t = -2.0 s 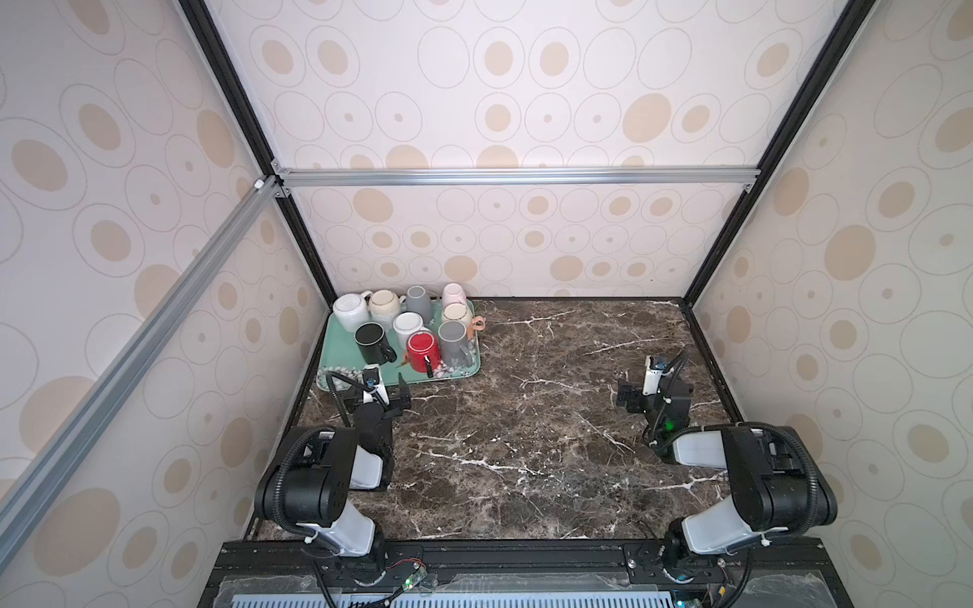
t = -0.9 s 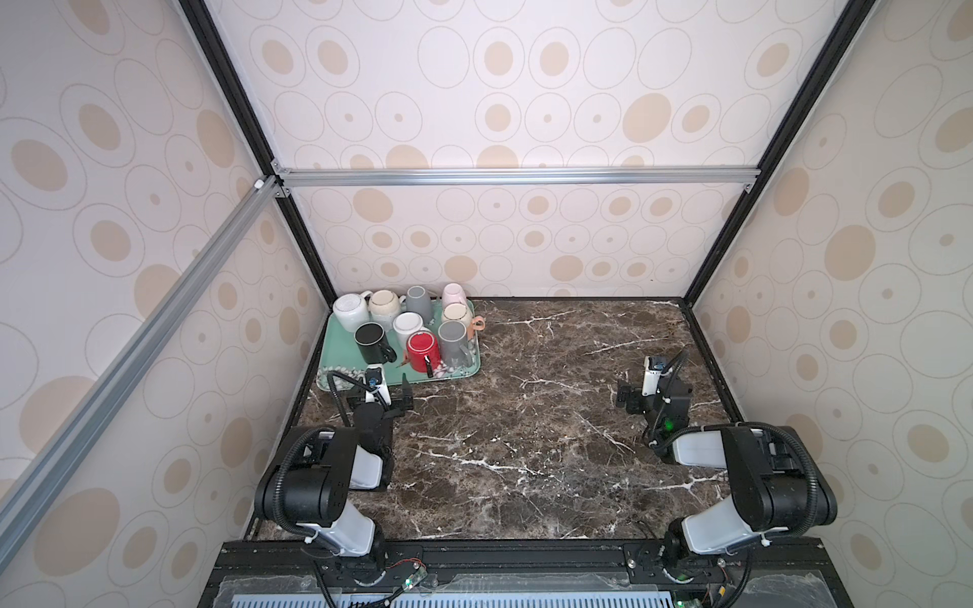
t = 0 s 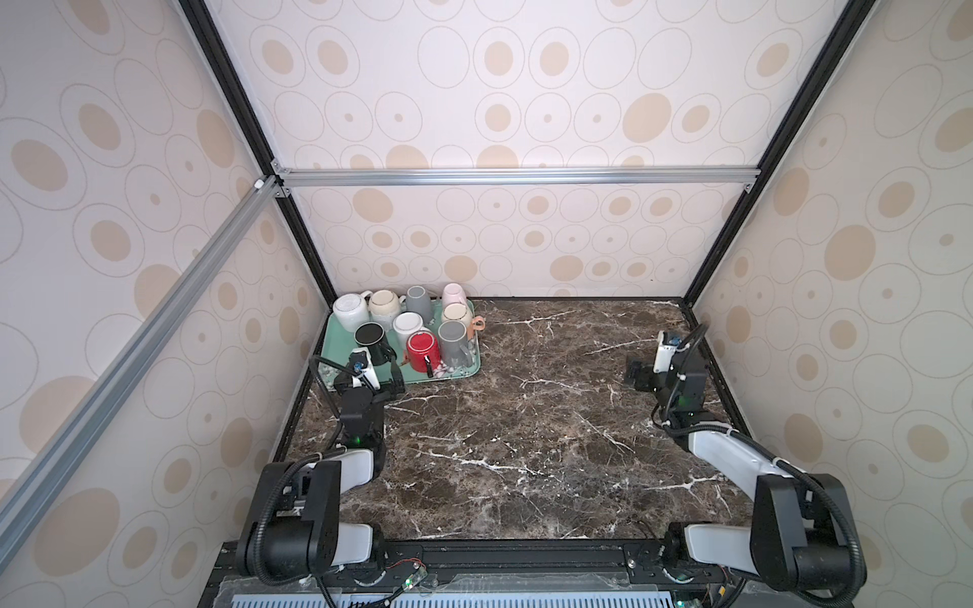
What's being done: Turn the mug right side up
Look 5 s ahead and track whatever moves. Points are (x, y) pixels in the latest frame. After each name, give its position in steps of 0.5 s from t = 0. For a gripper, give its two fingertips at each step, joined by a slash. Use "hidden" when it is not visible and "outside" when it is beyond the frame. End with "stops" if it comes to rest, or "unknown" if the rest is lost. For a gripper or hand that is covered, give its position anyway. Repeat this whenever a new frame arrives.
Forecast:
green floral tray: (400, 344) (400, 344) (400, 344) (400, 344) (400, 345) (403, 360) (408, 380) stops
large gray mug: (455, 344) (455, 344) (455, 344) (455, 344) (455, 345) (461, 360) (469, 379) stops
red mug: (423, 351) (423, 351) (423, 351) (423, 351) (423, 353) (429, 368) (435, 389) stops
black mug: (374, 344) (374, 344) (374, 344) (374, 344) (374, 344) (375, 360) (381, 380) (382, 383) (383, 385) (383, 385) hidden
large white mug: (351, 312) (351, 312) (351, 312) (351, 312) (351, 312) (353, 327) (355, 343) stops
cream mug: (385, 309) (385, 309) (385, 309) (385, 309) (385, 309) (388, 322) (391, 338) stops
small gray mug: (418, 302) (418, 302) (418, 302) (418, 302) (418, 302) (421, 316) (428, 332) stops
pink mug: (455, 299) (455, 299) (455, 299) (455, 299) (455, 299) (459, 312) (465, 328) stops
cream and peach mug: (459, 322) (459, 322) (459, 322) (459, 322) (459, 322) (464, 337) (470, 354) stops
small white mug: (409, 331) (409, 331) (409, 331) (409, 331) (409, 331) (412, 347) (419, 364) stops
left gripper: (348, 363)/(395, 362) (366, 328)/(397, 334) (379, 351)/(399, 354) (391, 374)/(401, 374) (389, 382)/(397, 382) (394, 400)/(401, 398) (394, 414)/(404, 414) (385, 392)/(404, 396) (383, 379)/(406, 385) (388, 380)/(412, 387) (398, 372)/(420, 378)
right gripper: (626, 374)/(632, 360) (573, 360)/(579, 347) (524, 362)/(527, 350) (474, 363)/(474, 353) (474, 363)/(474, 357) (482, 378)/(482, 372) (490, 401)/(492, 392) (486, 413)/(493, 398) (475, 413)/(486, 399) (475, 410)/(483, 402) (479, 404)/(484, 398)

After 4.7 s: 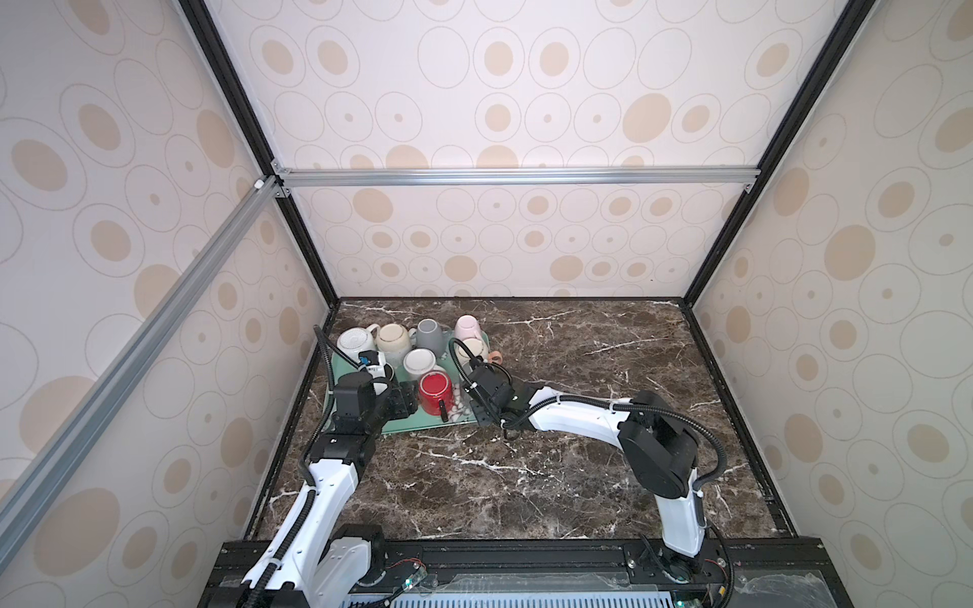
large gray mug: (471, 383) (474, 371) (473, 360) (463, 349) (461, 338) (453, 328) (465, 330) (491, 327) (520, 330) (526, 336) (521, 341)
left gripper: (391, 380)/(415, 388) (404, 366)/(425, 370) (416, 355)/(434, 357) (421, 356)/(437, 360) (431, 349)/(446, 349) (429, 339)/(441, 339) (447, 333)/(456, 334) (480, 323)/(489, 328) (514, 319)/(523, 327) (525, 331)/(533, 335) (521, 337)/(529, 341)
right gripper: (476, 409)/(482, 403) (481, 400)/(486, 394) (482, 388)/(486, 382) (470, 369)/(474, 363) (470, 358)/(474, 352) (468, 347)/(473, 340) (479, 357)/(485, 348) (530, 374)/(537, 361) (578, 391)/(584, 377) (591, 393)/(597, 380) (591, 395)/(598, 381)

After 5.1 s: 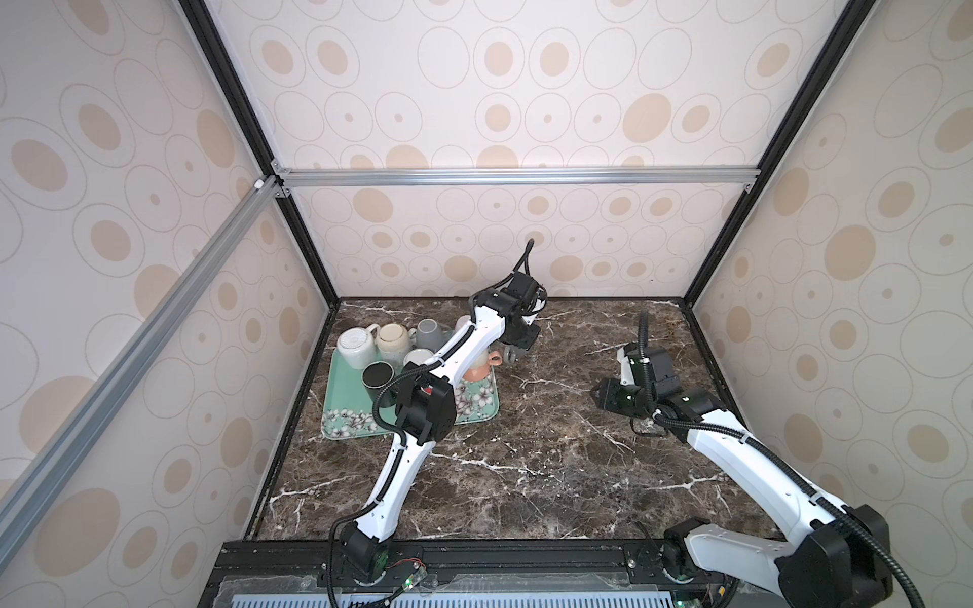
red mug: hidden (436, 394) (436, 394) (436, 394) (436, 394) (436, 394) (436, 394) (436, 394) (436, 394) (453, 392) (465, 389)
left gripper: (520, 337)/(528, 342) (523, 344)/(531, 348) (523, 337)/(535, 342) (522, 327)/(537, 331) (510, 318)/(527, 323) (459, 338)/(476, 341) (392, 380)/(412, 388) (403, 395)/(423, 404) (404, 395)/(424, 404) (416, 394)/(436, 400) (424, 394)/(444, 398)
right gripper: (591, 395)/(598, 382) (587, 398)/(593, 385) (584, 400)/(590, 386) (583, 398)/(589, 384) (565, 397)/(571, 382) (513, 400)/(519, 384) (448, 410)/(458, 394) (435, 415)/(448, 406) (438, 413)/(445, 409) (457, 414)/(464, 410) (469, 414)/(477, 409)

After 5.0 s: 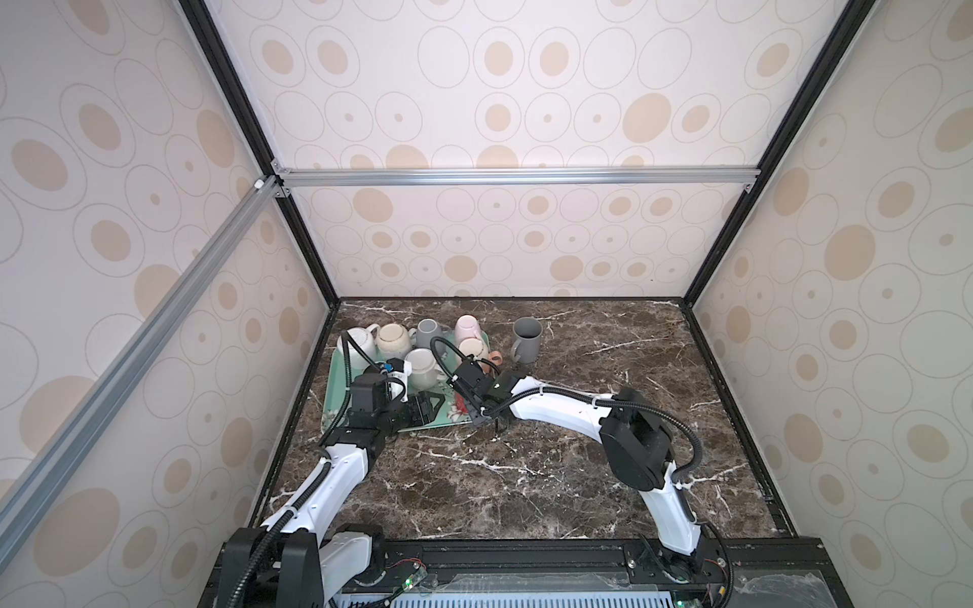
red mug: (465, 389) (464, 389) (464, 389) (467, 386) (462, 369) (464, 355) (462, 350) (456, 350) (461, 344) (482, 337) (541, 334)
left gripper: (424, 394)/(444, 398) (431, 396)/(450, 401) (426, 392)/(446, 396) (421, 386)/(441, 387) (423, 383)/(442, 382) (424, 373)/(442, 371) (430, 362)/(447, 361) (439, 352)/(452, 355) (450, 346)/(459, 349) (478, 336)/(488, 339) (539, 332)/(547, 337)
right gripper: (470, 413)/(477, 409) (467, 413)/(474, 409) (467, 413)/(474, 409) (470, 412)/(477, 407) (468, 396)/(474, 391) (467, 382)/(473, 376) (462, 377)/(469, 371) (456, 378)/(463, 372) (471, 373)/(479, 362) (540, 395)/(549, 381) (592, 415)/(599, 400)

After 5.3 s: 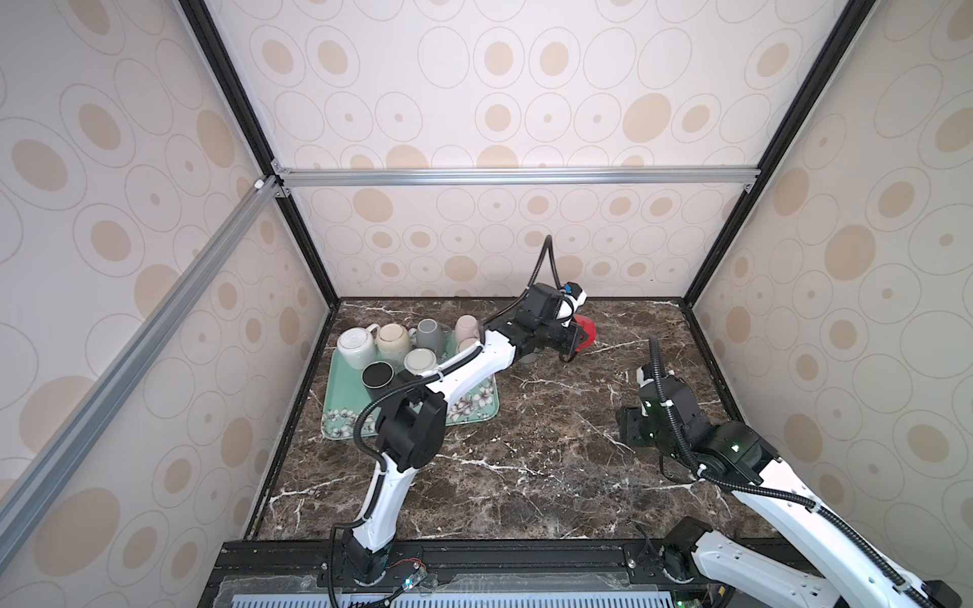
red mug: (575, 333) (556, 362) (540, 368) (535, 370) stops
left gripper: (575, 330)/(581, 337) (555, 360)/(564, 366) (540, 365)/(548, 373) (536, 366)/(544, 374) (534, 366)/(543, 374) (531, 363)/(544, 372) (524, 358)/(540, 364) (500, 356)/(519, 359) (416, 362)/(434, 363) (367, 355)/(383, 354) (377, 368)/(389, 369)
right gripper: (617, 426)/(623, 409) (619, 428)/(625, 412) (607, 425)/(614, 408) (594, 414)/(600, 398) (588, 400)/(594, 385) (588, 398)/(594, 383) (576, 391)/(583, 376) (556, 390)/(564, 374) (506, 405)/(512, 389) (448, 410)/(455, 394) (444, 417)/(452, 400)

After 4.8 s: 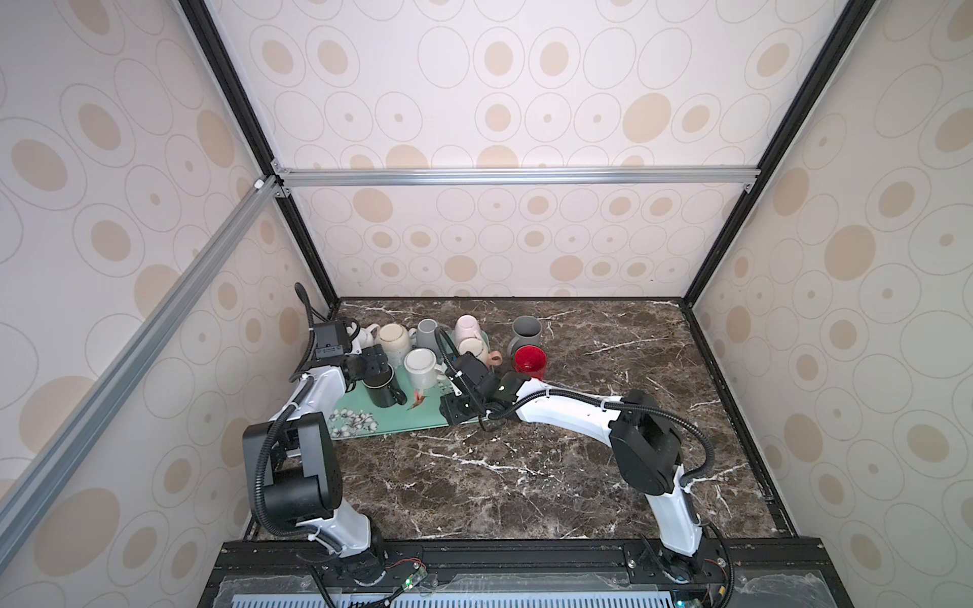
black mug: (383, 385) (393, 389) (432, 401) (455, 400) (453, 398) (457, 397) (461, 392) (468, 374) (502, 342) (552, 333) (549, 337)
left gripper: (372, 365)/(386, 363) (383, 373)/(394, 378) (415, 386)/(426, 397) (436, 383)/(445, 394) (435, 377)/(444, 389) (435, 377)/(444, 389) (434, 368)/(448, 382) (426, 361)/(442, 367) (427, 354)/(445, 354) (479, 357)/(496, 360) (502, 362)/(518, 366)
right gripper: (441, 415)/(448, 398) (449, 420)/(458, 404) (455, 424)/(467, 409) (465, 424)/(477, 410) (462, 416)/(471, 409) (463, 415)/(471, 410) (467, 415)/(475, 410) (474, 402)/(481, 396) (505, 371)/(509, 365) (564, 357)/(569, 351) (564, 360)/(569, 354)

